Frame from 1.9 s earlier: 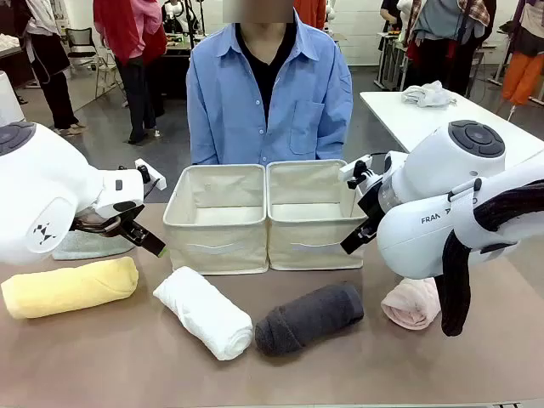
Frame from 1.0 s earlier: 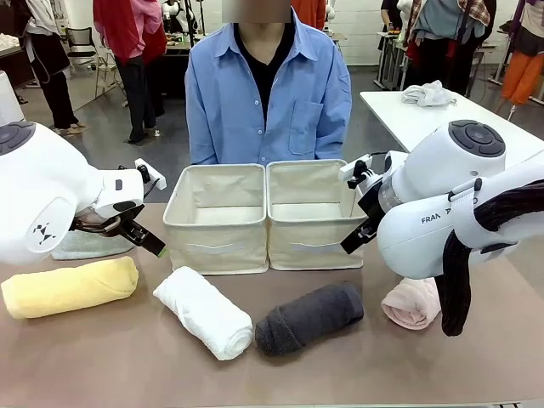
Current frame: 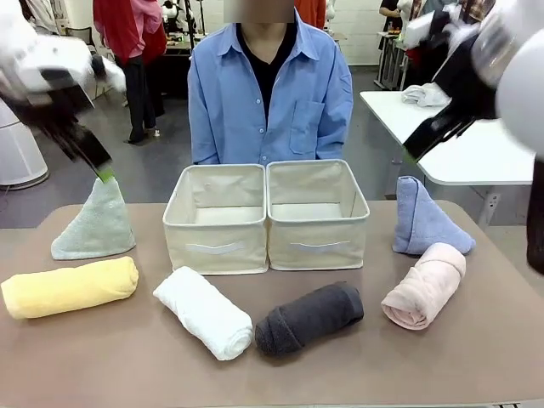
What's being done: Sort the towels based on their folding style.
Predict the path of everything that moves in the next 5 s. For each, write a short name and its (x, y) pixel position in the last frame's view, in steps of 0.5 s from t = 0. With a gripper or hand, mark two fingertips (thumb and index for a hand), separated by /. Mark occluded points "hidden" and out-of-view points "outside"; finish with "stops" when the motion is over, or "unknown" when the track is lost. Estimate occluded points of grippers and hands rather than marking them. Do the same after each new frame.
dark gray rolled towel: (309, 319) (309, 319) (309, 319) (309, 319) (309, 319) (309, 319) (309, 319) (309, 319) (309, 319) (309, 316) (302, 265)
hand on the right: outside outside outside outside outside outside outside (290, 146)/(294, 154) (298, 236)/(313, 246) (297, 276)/(313, 303) (299, 242)/(305, 282)
robot's left gripper: (109, 179)/(81, 159) (75, 118)/(42, 98) (79, 124)/(49, 105) (39, 116)/(49, 112) outside outside outside stops
robot's right gripper: (453, 131)/(409, 157) (470, 100)/(422, 128) (471, 99)/(423, 127) (493, 119)/(470, 125) (530, 109)/(534, 100) outside outside stops

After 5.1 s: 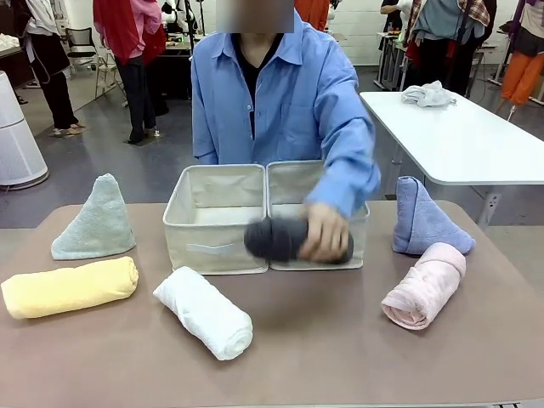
dark gray rolled towel: (298, 241) (308, 198) (311, 188) (309, 199) (308, 204) stops
yellow rolled towel: (71, 288) (71, 288) (71, 288) (71, 288) (71, 288) (71, 288) (71, 288) (71, 288) (71, 288) (71, 288) (124, 236)
green triangular folded towel: (97, 224) (97, 224) (97, 224) (97, 224) (97, 224) (97, 224) (97, 224) (88, 219) (75, 210) hidden hidden
hand on the left: outside outside outside outside outside outside outside outside (193, 163)/(183, 174) (119, 247)/(98, 266) (145, 213)/(132, 231)
hand on the right: (301, 218)/(303, 257) (306, 181)/(302, 208) outside outside outside outside outside outside outside outside outside
robot's left gripper: outside outside (55, 154)/(70, 134) (79, 186)/(100, 165) (88, 206)/(110, 186) (109, 212)/(114, 207) (112, 208)/(113, 207) (108, 204)/(111, 200) (63, 151)/(65, 147) outside outside

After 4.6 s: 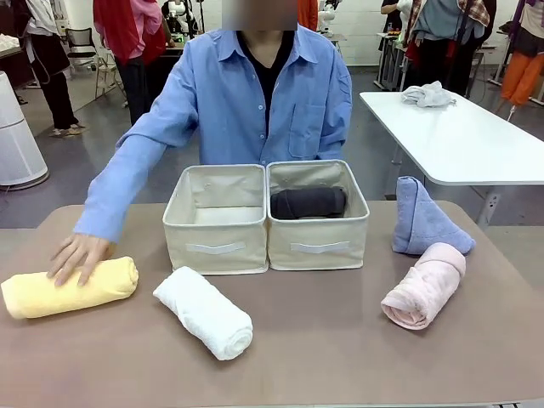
yellow rolled towel: (71, 288) (138, 222) (205, 157) (292, 145) (312, 197) (311, 212) stops
green triangular folded towel: hidden hidden hidden hidden hidden hidden (12, 189) (21, 186) (63, 174) (122, 186) hidden
hand on the left: (105, 263)/(81, 285) (155, 200)/(145, 217) (206, 137)/(209, 150) (290, 130)/(301, 144) (321, 185)/(327, 201) (308, 176)/(314, 188) (248, 116)/(250, 119) (241, 114)/(245, 118) (251, 131)/(247, 138) (245, 211)/(217, 230) (225, 258)/(199, 284)
robot's left gripper: outside outside outside outside outside outside (10, 158)/(16, 153) (11, 158)/(18, 153) (89, 140)/(93, 134) (112, 160)/(116, 155) outside

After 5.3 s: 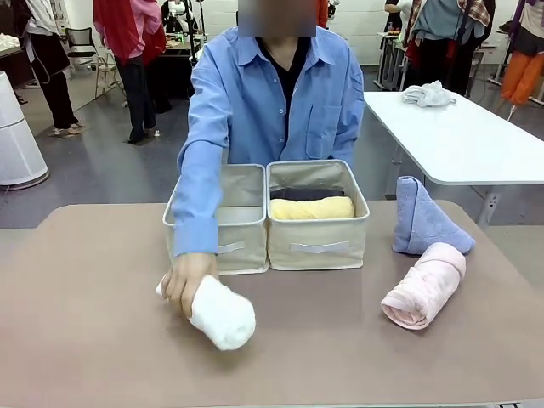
white rolled towel: (208, 307) (257, 260) (306, 214) (316, 222) hidden hidden hidden hidden hidden hidden hidden
green triangular folded towel: hidden hidden (110, 144) (157, 145) (165, 148) (205, 159) (224, 174) (228, 193) (229, 209) (231, 218) (234, 219)
hand on the left: (212, 286)/(188, 316) (255, 246)/(243, 269) (298, 205)/(299, 223) (316, 206)/(318, 219) (324, 176)/(320, 197) outside outside outside outside outside outside
robot's left gripper: outside outside (67, 115)/(73, 107) (175, 120)/(180, 114) (175, 122)/(180, 116) (216, 135)/(221, 129) (241, 157)/(246, 152) (249, 176)/(253, 170) (243, 200)/(246, 194) (236, 218)/(252, 197) (234, 213)/(250, 191)

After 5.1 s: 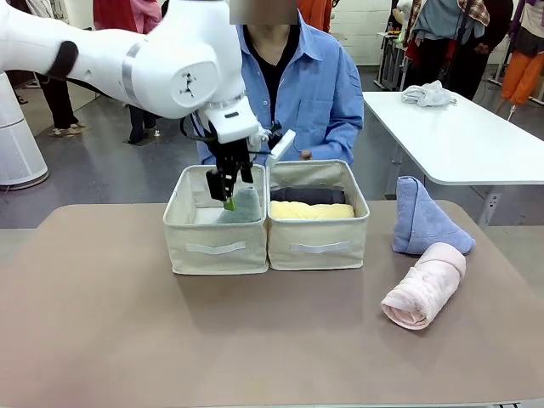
pink rolled towel: (425, 286) (425, 286) (425, 286) (424, 285) (423, 283) (396, 225) (315, 144) (307, 162) (308, 180) stops
hand on the right: (303, 153)/(302, 159) (335, 125)/(346, 134) (380, 193)/(417, 206) (405, 256)/(448, 276) (407, 265)/(441, 287) (387, 201)/(414, 223) (324, 127)/(318, 147) (309, 148)/(302, 167) (303, 173)/(299, 194) (301, 176)/(298, 197) outside
robot's left gripper: (232, 209)/(249, 184) (171, 150)/(196, 118) (60, 172)/(86, 137) (54, 170)/(77, 136) outside/(11, 101) outside/(12, 108) stops
robot's right gripper: outside outside outside outside outside (529, 147)/(531, 153) outside outside outside (497, 177)/(509, 185) (497, 176)/(509, 184)

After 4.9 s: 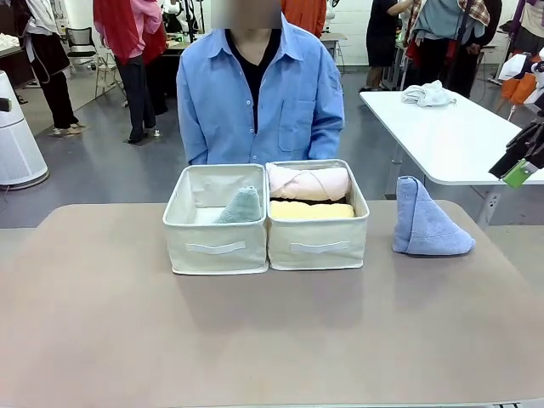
blue triangular folded towel: (428, 223) (428, 223) (428, 223) (428, 223) (428, 223) (428, 223) (428, 223) (428, 222) (440, 187) (416, 155) (362, 141)
robot's right gripper: (497, 176)/(509, 184) (456, 147)/(461, 169) (428, 171)/(435, 192) (430, 171)/(437, 191) (417, 178)/(423, 198) (413, 190)/(418, 208) (417, 201)/(418, 204) (416, 198)/(418, 201) (425, 181)/(427, 183) (444, 100)/(447, 103) (443, 101)/(445, 104)

